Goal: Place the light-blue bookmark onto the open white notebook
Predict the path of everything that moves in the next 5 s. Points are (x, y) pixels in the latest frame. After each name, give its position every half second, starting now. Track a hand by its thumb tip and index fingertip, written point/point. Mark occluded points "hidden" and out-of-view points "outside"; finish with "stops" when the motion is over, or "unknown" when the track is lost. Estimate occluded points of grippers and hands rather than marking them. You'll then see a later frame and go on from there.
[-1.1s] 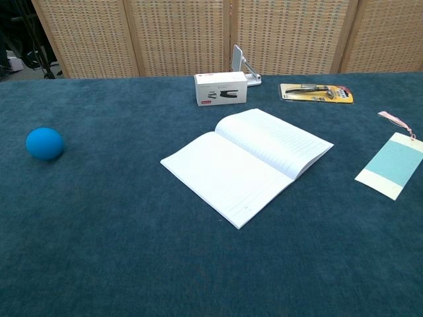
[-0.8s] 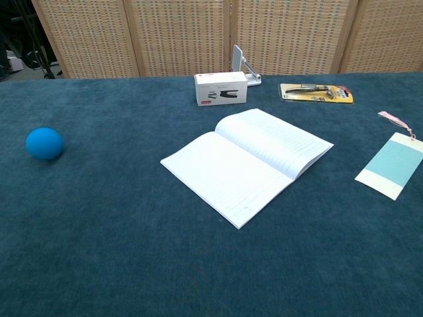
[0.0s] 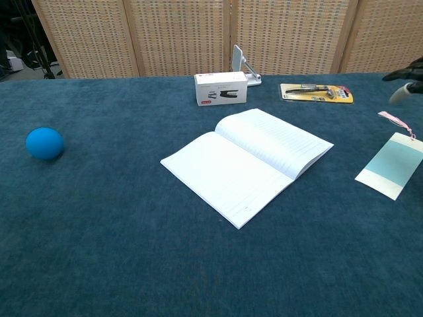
light-blue bookmark with pink tassel: (394, 164) (394, 164) (394, 164) (394, 164) (394, 164) (394, 163) (392, 155) (358, 110) (294, 98) (258, 110) (245, 137)
five-fingered robot hand: (422, 125)/(391, 102) (422, 164)/(366, 138) (420, 172)/(362, 149) (422, 176)/(365, 152) (420, 178)/(364, 156) (416, 177)/(369, 158) (406, 174)/(369, 153) (364, 138)/(332, 113) (307, 119)/(274, 102) (276, 119)/(241, 122) (263, 142)/(231, 156)

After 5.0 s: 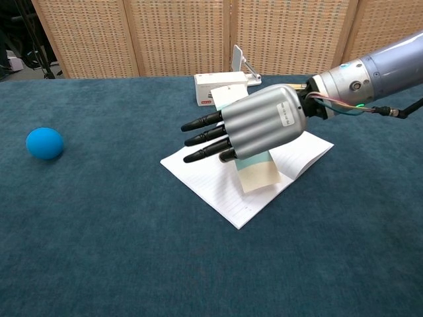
light-blue bookmark with pink tassel: (245, 137) (226, 167) (226, 167) (226, 167) (226, 167) (227, 167) (239, 165) (245, 165) (236, 163) stops
five-fingered robot hand: (263, 142)/(231, 156) (246, 129)/(184, 153) (254, 83)/(203, 90) (280, 133)/(247, 157) (266, 170)/(237, 191) (279, 182)/(251, 202) (300, 181)/(272, 200) (309, 176)/(282, 196) (297, 173)/(270, 193) (295, 173)/(269, 192) (295, 166)/(268, 186)

